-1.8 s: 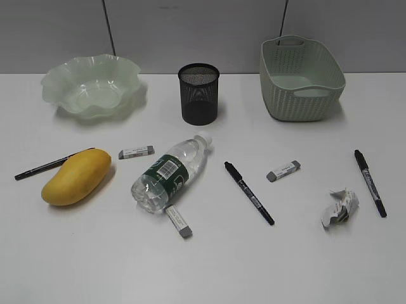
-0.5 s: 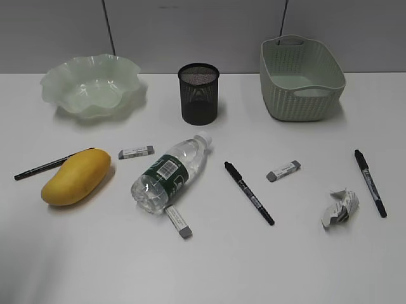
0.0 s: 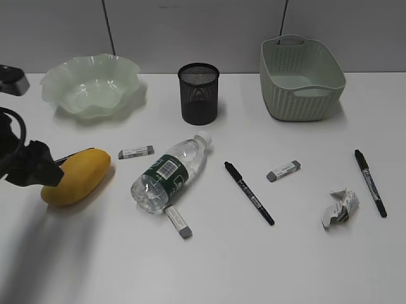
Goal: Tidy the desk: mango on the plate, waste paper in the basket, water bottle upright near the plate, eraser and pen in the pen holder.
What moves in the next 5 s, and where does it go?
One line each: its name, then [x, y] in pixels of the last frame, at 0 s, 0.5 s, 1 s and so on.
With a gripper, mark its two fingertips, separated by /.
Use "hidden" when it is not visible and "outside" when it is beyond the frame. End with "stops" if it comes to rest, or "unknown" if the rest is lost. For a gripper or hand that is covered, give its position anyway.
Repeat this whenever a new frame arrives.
yellow mango: [77, 177] [77, 177] [77, 172] [73, 132] [70, 52] [89, 79] [96, 86] stops
robot's left gripper: [14, 164]/[50, 177] [52, 167]/[83, 179] [65, 180]/[90, 190] [63, 143]/[89, 151] [57, 51]/[86, 56] [78, 84]/[104, 87] [71, 70]/[101, 73] [44, 83]/[71, 83] outside/[17, 90] outside outside

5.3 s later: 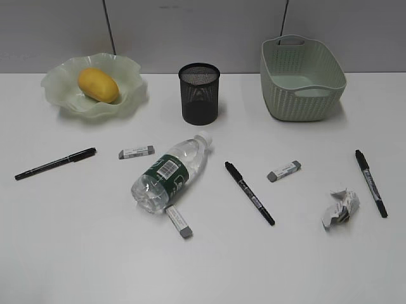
crumpled white paper: [341, 208] [341, 208] [341, 208] [341, 208] [341, 208] [337, 185] [327, 101] [313, 37] [301, 62] [292, 82] [292, 82]
robot's right gripper: outside outside outside [364, 184]/[392, 194] [334, 196]/[368, 209] [338, 195]/[347, 198] [331, 79]/[338, 81] [309, 31]/[317, 33] [294, 32]/[323, 40] [317, 45]/[350, 49] [377, 62]/outside

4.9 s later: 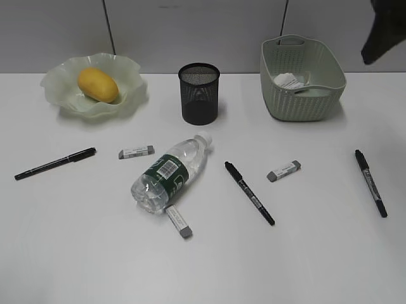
clear water bottle with green label: [171, 173] [171, 173] [171, 173] [171, 173] [171, 173] [171, 173] [171, 173] [169, 173] [167, 172] [165, 171] [119, 133]
robot's left gripper: outside outside outside outside outside/[27, 97] [112, 111]/[143, 124] [164, 132]/[190, 148] [161, 163]/[187, 178] [166, 159]/[188, 173] [163, 162]/[184, 174] [159, 113]/[182, 124]
robot's right gripper: [364, 53]/[403, 56] outside outside stops

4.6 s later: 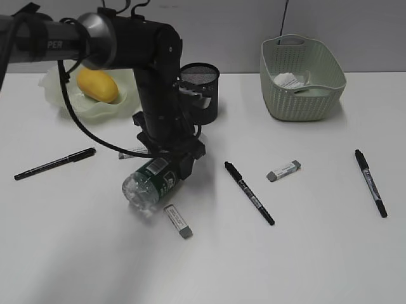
clear water bottle with green label: [164, 170] [113, 128] [61, 85] [28, 86] [11, 80] [25, 93] [34, 101] [36, 104] [39, 107] stops
robot's left gripper: [163, 160]/[184, 173] [155, 104]/[178, 115] [59, 76]/[88, 79] [1, 66]/[34, 68] outside/[21, 63] [15, 85]/[46, 85] [23, 99]/[52, 98] [24, 99]/[56, 98] [23, 106]/[58, 106] [8, 123]/[45, 124] outside/[26, 99]

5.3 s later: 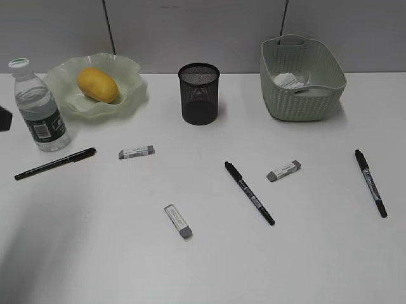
black marker pen: [370, 183] [370, 183] [370, 183] [370, 183] [370, 183] [370, 183] [370, 183] [370, 183] [370, 183] [370, 179] [338, 141]
robot's left gripper: outside/[2, 120] outside outside stops
robot's right gripper: outside outside outside outside outside [401, 150]/outside [358, 149]/[391, 146] [357, 157]/[386, 156] [352, 162]/[372, 161] [356, 162]/[365, 162] [342, 123]/[351, 122]

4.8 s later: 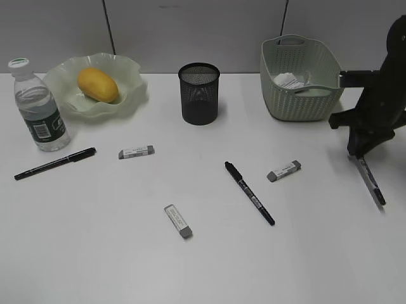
black marker pen: [368, 172] [293, 95] [219, 17] [196, 46] [198, 73] [204, 83] stops
robot's right gripper: [353, 153]/[361, 153] [303, 64]/[311, 63] outside [184, 11]/[192, 10] [179, 34]/[196, 31] [190, 47]/[213, 40] [238, 87]/[263, 76] [251, 77]/[281, 68] [343, 178]/[376, 162] outside outside

